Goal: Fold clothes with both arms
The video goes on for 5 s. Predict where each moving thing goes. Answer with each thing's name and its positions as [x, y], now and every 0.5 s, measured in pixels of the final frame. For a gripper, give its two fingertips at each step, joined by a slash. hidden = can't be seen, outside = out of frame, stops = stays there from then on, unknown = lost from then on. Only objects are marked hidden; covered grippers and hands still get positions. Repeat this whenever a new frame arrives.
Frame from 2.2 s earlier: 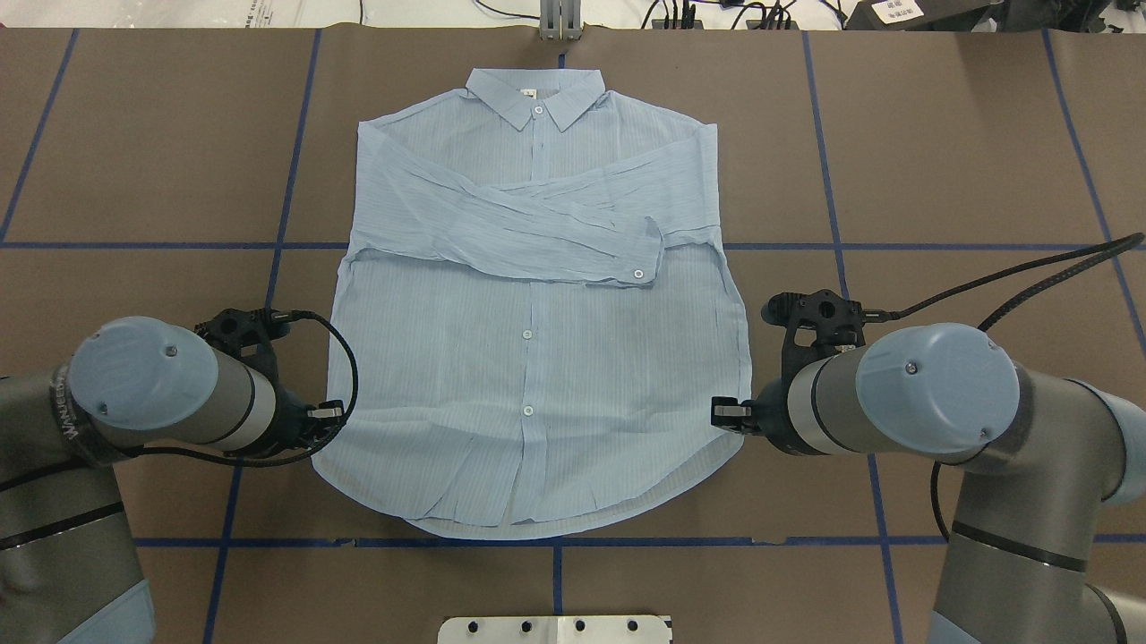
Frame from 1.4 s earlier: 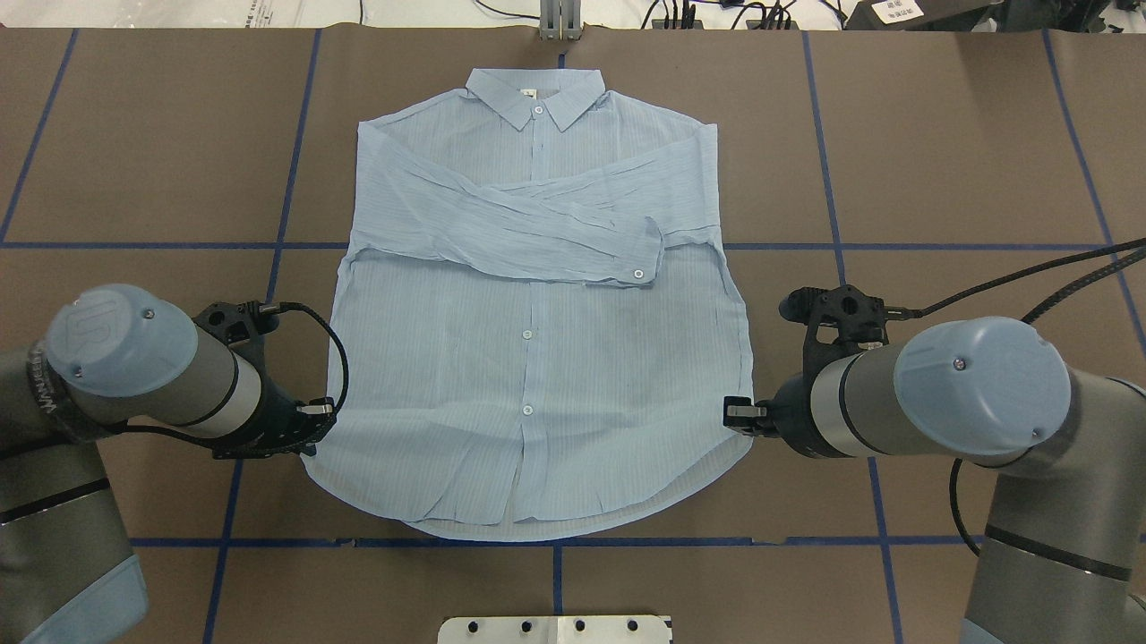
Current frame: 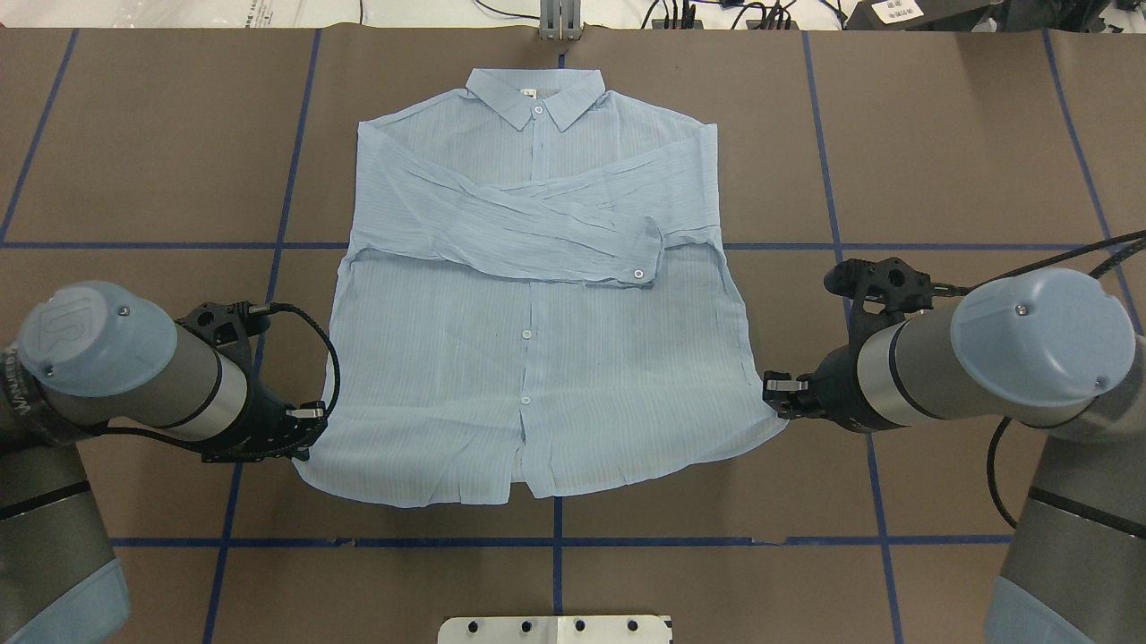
light blue button-up shirt: [535, 301] [535, 284] [535, 247] [535, 223] [534, 210] [532, 193] stops
robot's left gripper: [303, 450]/[304, 450] [301, 416]/[301, 416] [273, 321]/[273, 321] [306, 241]/[306, 240] [312, 157]/[312, 157] [334, 111]/[334, 111] [342, 114]/[342, 114] [350, 129]/[358, 123] [322, 137]/[371, 105] stops
robot's right gripper: [782, 409]/[782, 409] [784, 387]/[784, 387] [773, 301]/[773, 301] [775, 212]/[775, 212] [754, 157]/[754, 157] [734, 121]/[734, 121] [717, 111]/[717, 111] [707, 121]/[708, 121] [706, 141]/[733, 146] [679, 221]/[738, 229] [694, 252]/[753, 258]

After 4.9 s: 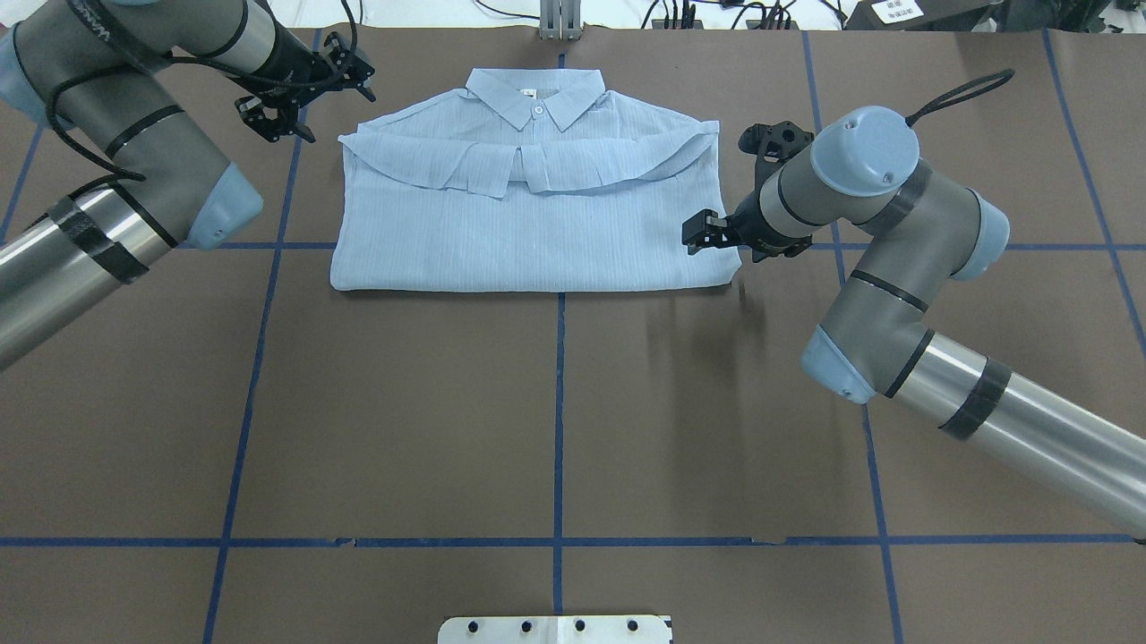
light blue button-up shirt: [534, 193] [534, 193] [533, 193] [532, 193] [561, 211] [635, 292] [693, 435] [702, 451] stops
robot's left gripper: [314, 135]/[369, 99] [308, 140]/[364, 103] [304, 141]/[360, 105] [304, 140]/[358, 104] [295, 143]/[349, 107] [283, 150]/[337, 113] [286, 155]/[339, 115] [337, 206]/[395, 169] [429, 317]/[487, 285] [463, 349]/[514, 321] [467, 354]/[509, 332]
robot's right gripper: [691, 248]/[750, 255] [698, 257]/[754, 263] [709, 262]/[738, 265] [721, 262]/[721, 262] [792, 296]/[793, 296] [825, 451]/[825, 451] outside [731, 590]/[789, 573] [725, 426]/[791, 423] [724, 388]/[789, 388] [726, 384]/[791, 385]

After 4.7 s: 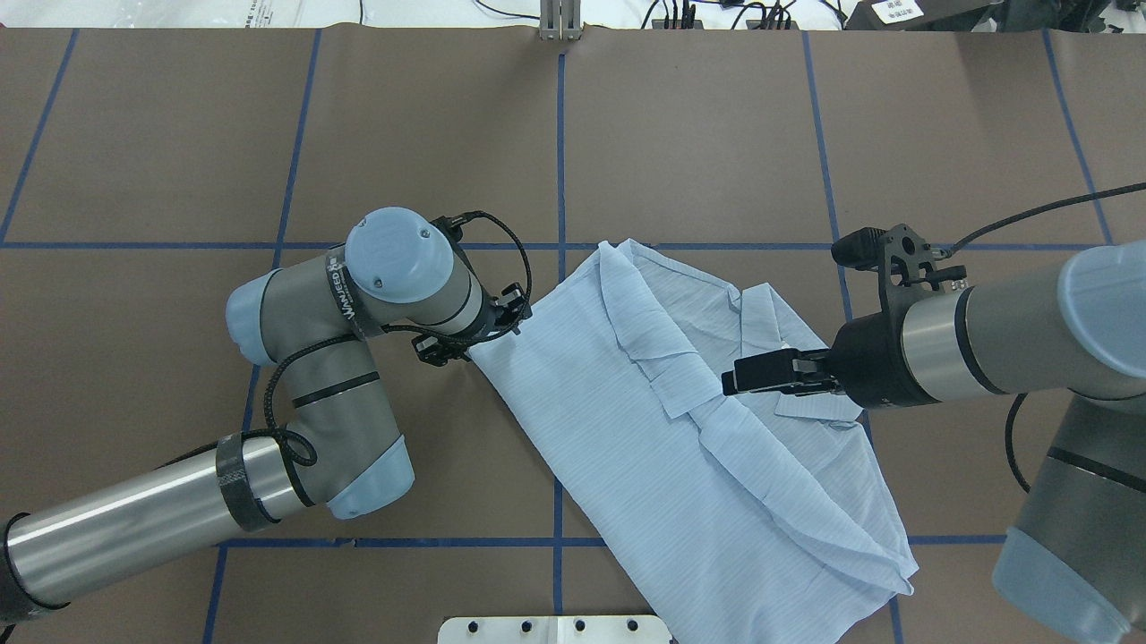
light blue button-up shirt: [702, 451] [702, 451] [703, 451] [696, 444] [645, 405] [578, 339] [565, 321] stops
robot's left gripper: [467, 352]/[513, 327] [466, 356]/[506, 336] [486, 357]/[494, 352] [469, 320]/[469, 320] [433, 219]/[433, 219] [450, 144]/[450, 144] [441, 129]/[448, 124] [416, 142]/[457, 120] [332, 177]/[390, 153] [292, 209]/[353, 185] [290, 216]/[352, 191]
robot's right gripper: [725, 385]/[790, 385] [726, 385]/[792, 385] [732, 380]/[798, 382] [733, 374]/[799, 376] [732, 364]/[797, 367] [732, 356]/[797, 360] [729, 352]/[794, 356] [683, 351]/[751, 353] [591, 375]/[662, 366] [557, 393]/[622, 377] [561, 398]/[624, 379]

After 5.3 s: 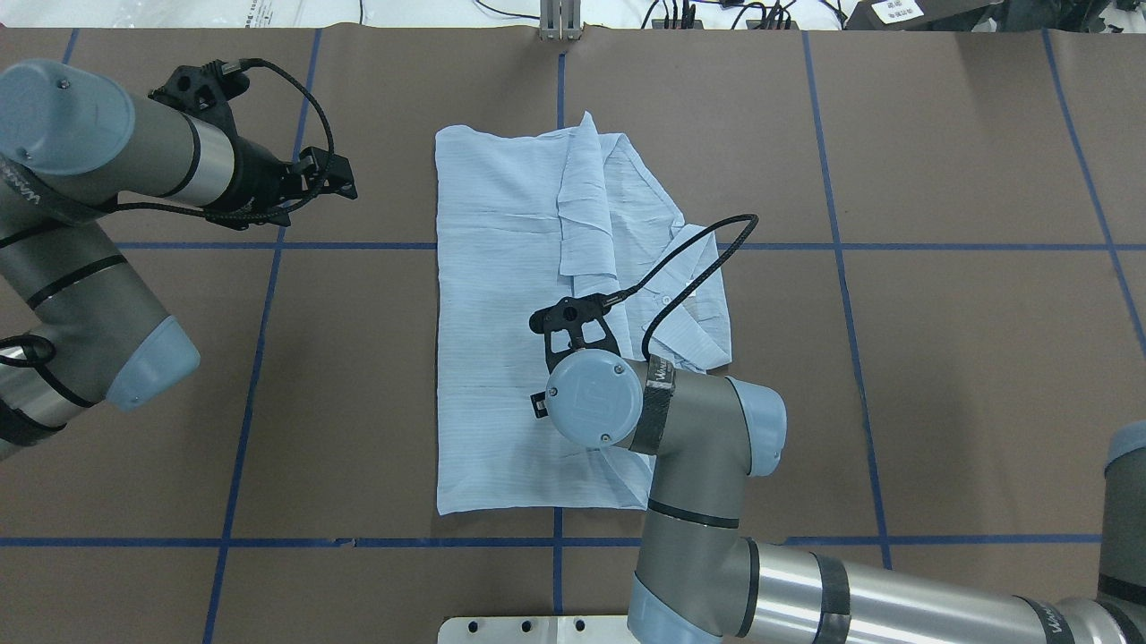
robot's left gripper: [291, 216]/[352, 192] [295, 218]/[356, 194] [299, 218]/[359, 194] [306, 222]/[366, 197] [332, 236]/[392, 209] [344, 239]/[404, 211] stops
robot's right gripper: [564, 394]/[627, 374] [580, 394]/[643, 373] [590, 401]/[652, 380] [605, 402]/[667, 380] [665, 378]/[727, 352] [693, 357]/[756, 329] [631, 416]/[694, 387] [618, 451]/[680, 420] [632, 447]/[692, 416] [699, 403]/[759, 375] [737, 367]/[802, 341]

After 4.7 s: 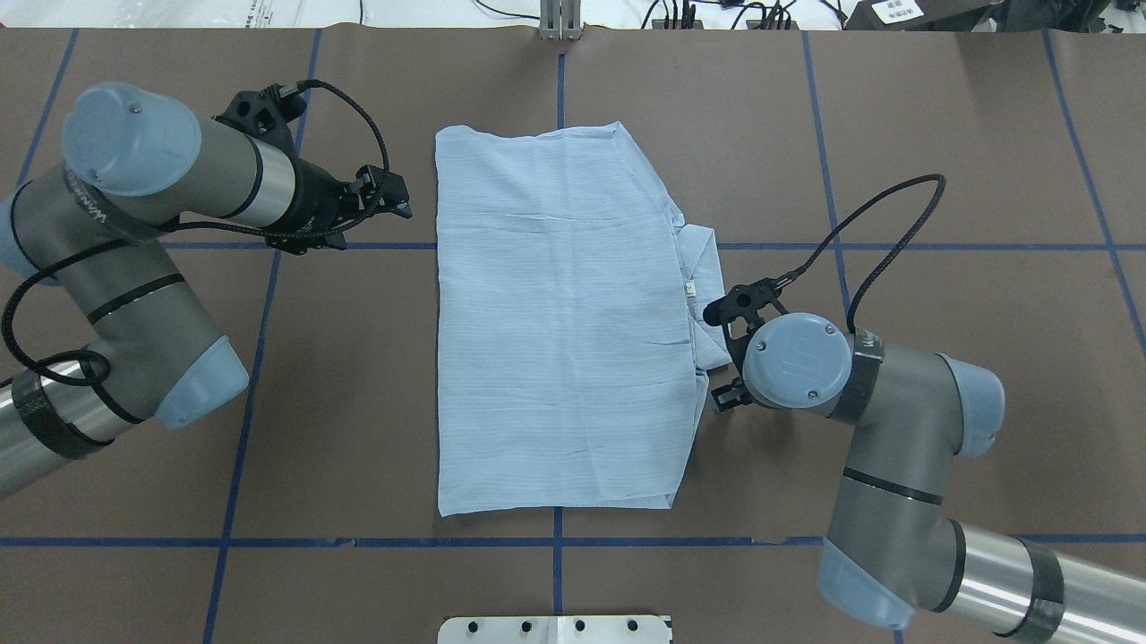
robot's left gripper: [347, 239]/[406, 211] [349, 245]/[408, 217] [415, 374]/[474, 343] [436, 491]/[493, 458] [435, 518]/[485, 488] [442, 523]/[483, 499] [437, 505]/[478, 481] [436, 507]/[477, 482] [438, 509]/[476, 486] [459, 498]/[463, 496] [464, 485]/[465, 484]
robot's right gripper: [732, 394]/[793, 367] [725, 352]/[791, 327] [699, 368]/[769, 350] [668, 402]/[741, 393] [661, 409]/[735, 401] [663, 409]/[736, 402] [664, 408]/[737, 401] [665, 407]/[738, 400] [664, 407]/[737, 400] [664, 407]/[737, 400] [652, 420]/[726, 416]

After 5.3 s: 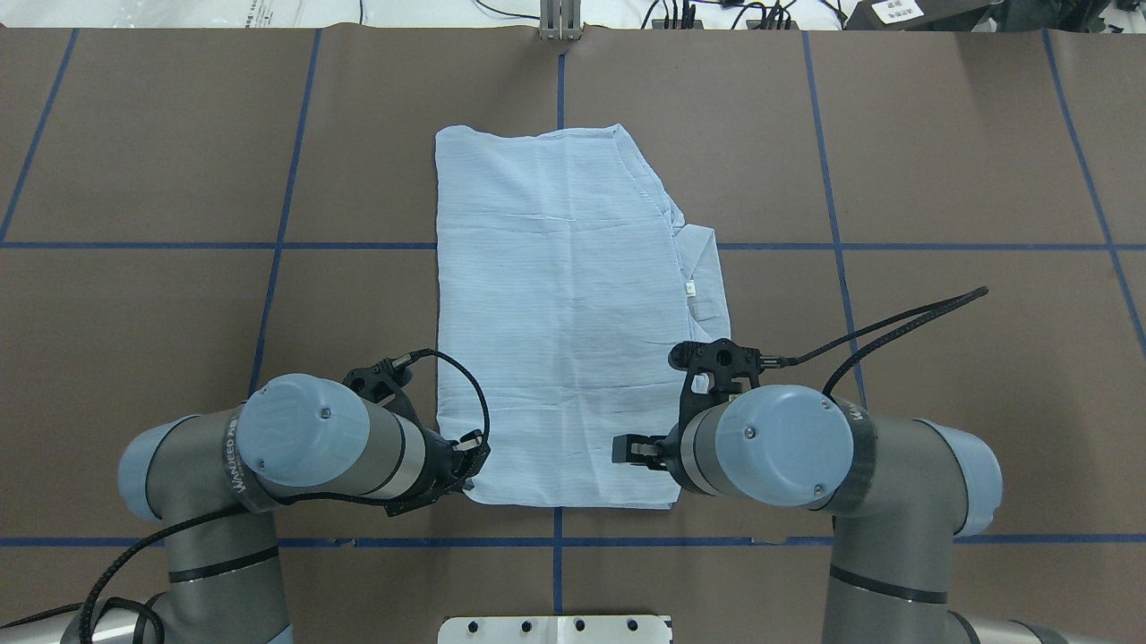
light blue button-up shirt: [566, 317] [566, 317] [566, 317] [566, 317] [566, 316] [566, 315] [566, 315] [566, 315] [566, 315] [565, 342] [559, 420]
robot's left gripper: [465, 481]/[466, 480] [463, 480]/[464, 479] [462, 477]/[463, 476] [462, 473]/[463, 473] [462, 472]/[462, 471] [461, 469]/[462, 469] [460, 463]/[461, 462] [461, 461]/[462, 461] [466, 460]/[467, 460] [459, 498]/[459, 497] [440, 618]/[441, 617]
robot's right gripper: [635, 452]/[709, 458] [625, 469]/[694, 488] [619, 479]/[686, 503] [622, 485]/[688, 508] [623, 487]/[687, 509] [631, 489]/[679, 506] [636, 491]/[672, 504] [643, 492]/[645, 493] [635, 477]/[635, 477] [634, 496]/[635, 497] [627, 579]/[628, 580]

